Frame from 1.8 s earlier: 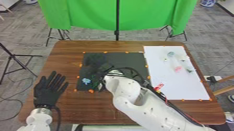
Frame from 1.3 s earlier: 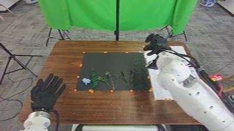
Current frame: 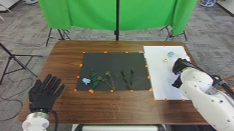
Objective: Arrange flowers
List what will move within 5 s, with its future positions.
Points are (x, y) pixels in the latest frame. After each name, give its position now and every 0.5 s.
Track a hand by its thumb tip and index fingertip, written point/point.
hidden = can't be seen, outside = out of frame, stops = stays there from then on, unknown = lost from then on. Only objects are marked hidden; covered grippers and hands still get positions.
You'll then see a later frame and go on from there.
pink flower: hidden hidden hidden (102, 56) (96, 59) hidden hidden hidden (95, 68) stops
left black-gloved robot hand: (64, 86)/(60, 79) (64, 86)/(60, 80) (64, 86)/(60, 80) (66, 85)/(63, 79) (68, 82)/(65, 76) (69, 80)/(66, 74) (70, 79)/(67, 74) (70, 80)/(67, 74) (68, 81)/(65, 76) (67, 81)/(64, 76) (65, 81)/(62, 75)
right black-gloved robot hand: (175, 72)/(173, 70) (175, 72)/(172, 71) (157, 66)/(154, 61) (119, 60)/(117, 56) (98, 60)/(94, 57) (94, 63)/(91, 60) (95, 66)/(91, 63) (96, 68)/(92, 64) (97, 67)/(91, 60) (128, 66)/(124, 59) (166, 64)/(166, 60)

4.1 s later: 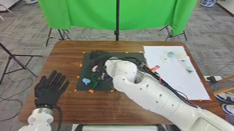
pale blue flower: (190, 69) hidden hidden hidden hidden hidden hidden (110, 65) (102, 74) stops
right black-gloved robot hand: (97, 67)/(91, 59) (136, 65)/(132, 59) (174, 64)/(174, 60) (187, 71)/(186, 67) (189, 75)/(187, 72) (177, 71)/(174, 67) (148, 67)/(143, 60) (112, 67)/(109, 63) (108, 72)/(105, 68) (128, 68)/(126, 64) (148, 63)/(146, 59)

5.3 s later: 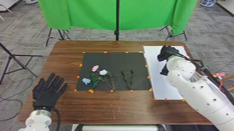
right black-gloved robot hand: (161, 60)/(158, 57) (162, 63)/(160, 61) (161, 66)/(160, 63) (153, 66)/(153, 62) (142, 66)/(140, 62) (130, 65)/(127, 61) (118, 72)/(114, 70) (115, 76)/(111, 75) (114, 77)/(110, 75) (115, 76)/(110, 74) (120, 72)/(116, 68)

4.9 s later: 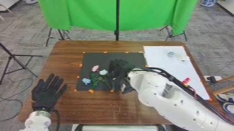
large white flower: (183, 58) (183, 58) hidden hidden hidden hidden hidden (133, 60) (128, 65) (125, 70) (125, 71)
right black-gloved robot hand: (116, 77)/(110, 75) (137, 50)/(137, 42) (174, 53)/(173, 49) (175, 56)/(175, 52) (180, 61)/(177, 59) (163, 61)/(161, 58) (146, 61)/(144, 56) (135, 63)/(132, 57) (130, 68)/(127, 61) (128, 69)/(125, 63) (136, 58)/(136, 51)

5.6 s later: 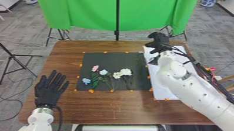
teal flower: hidden hidden hidden (172, 61) (172, 66) (171, 67) (165, 66) (159, 65) (148, 68) (139, 79) (141, 79)
left black-gloved robot hand: (68, 82)/(65, 76) (68, 81)/(64, 75) (67, 80)/(64, 74) (67, 80)/(64, 74) (66, 80)/(63, 75) (65, 81)/(62, 75) (64, 82)/(61, 76) (63, 83)/(60, 77) stops
right black-gloved robot hand: (146, 45)/(149, 36) (155, 51)/(156, 44) (163, 56)/(163, 52) (167, 62)/(165, 59) (169, 67)/(166, 65) (167, 69)/(164, 66) (163, 67)/(159, 64) (159, 65)/(153, 62) (150, 67)/(144, 65) (141, 78)/(134, 75) (144, 79)/(138, 76)

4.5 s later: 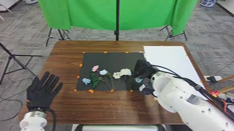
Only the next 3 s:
left black-gloved robot hand: (62, 83)/(58, 77) (61, 82)/(58, 76) (61, 82)/(58, 76) (61, 82)/(58, 76) (55, 78)/(52, 72) (48, 73)/(45, 67) (46, 66)/(43, 60)
right black-gloved robot hand: (141, 78)/(134, 75) (144, 79)/(138, 76) (141, 74)/(140, 67) (137, 70)/(141, 57) (146, 60)/(153, 44) (158, 47)/(167, 31) (163, 43)/(173, 26)

